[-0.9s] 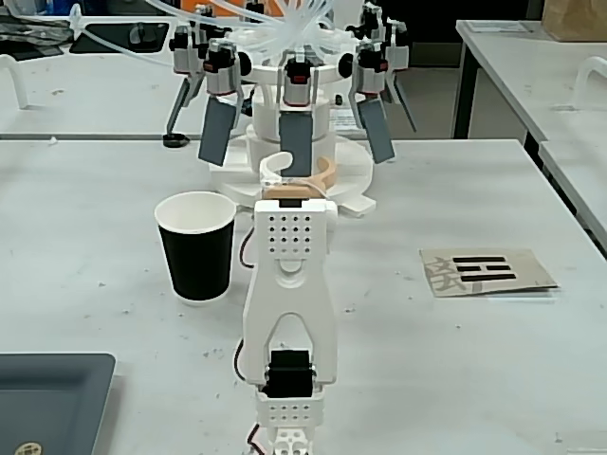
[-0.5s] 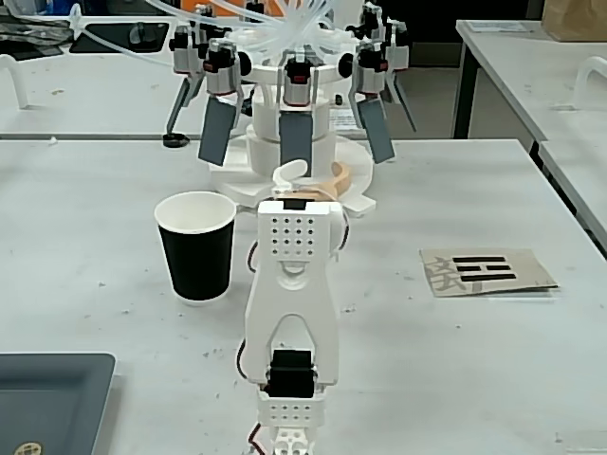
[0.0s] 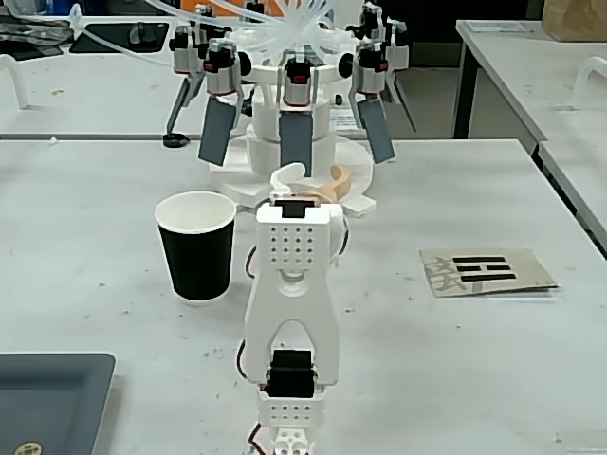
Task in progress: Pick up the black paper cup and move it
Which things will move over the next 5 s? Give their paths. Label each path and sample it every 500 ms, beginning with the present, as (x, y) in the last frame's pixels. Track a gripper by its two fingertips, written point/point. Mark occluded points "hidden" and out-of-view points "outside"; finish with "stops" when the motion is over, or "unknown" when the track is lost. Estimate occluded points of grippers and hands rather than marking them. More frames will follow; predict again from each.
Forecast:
robot gripper: (301, 169)/(335, 170) (283, 179)/(335, 180) (265, 188)/(336, 190) (247, 198)/(337, 200) (193, 209)/(313, 200) (158, 226)/(283, 196) (148, 230)/(265, 201) (136, 227)/(249, 202) (126, 228)/(237, 204) (136, 224)/(233, 205) (159, 216)/(232, 205)

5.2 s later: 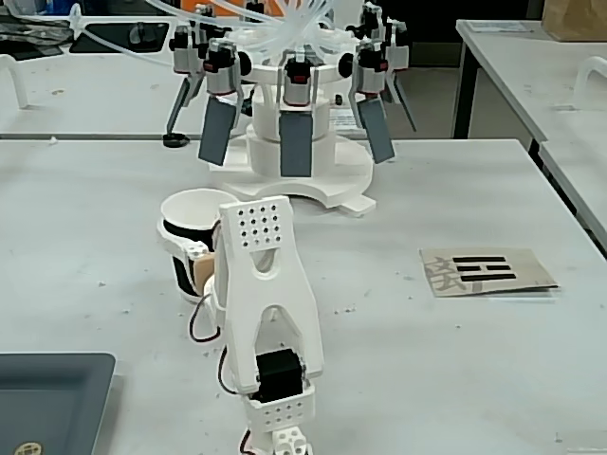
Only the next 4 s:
black paper cup: (202, 245) (207, 241) (211, 255) (225, 250) (239, 246) (264, 250) (282, 242) (289, 217) (293, 197)
robot gripper: (169, 212)/(232, 205) (180, 207)/(232, 205) (184, 220)/(238, 217) (198, 215)/(252, 214) (211, 210)/(266, 210) (239, 214)/(292, 215) (260, 207)/(311, 209) (269, 183)/(317, 185) (275, 165)/(320, 167)

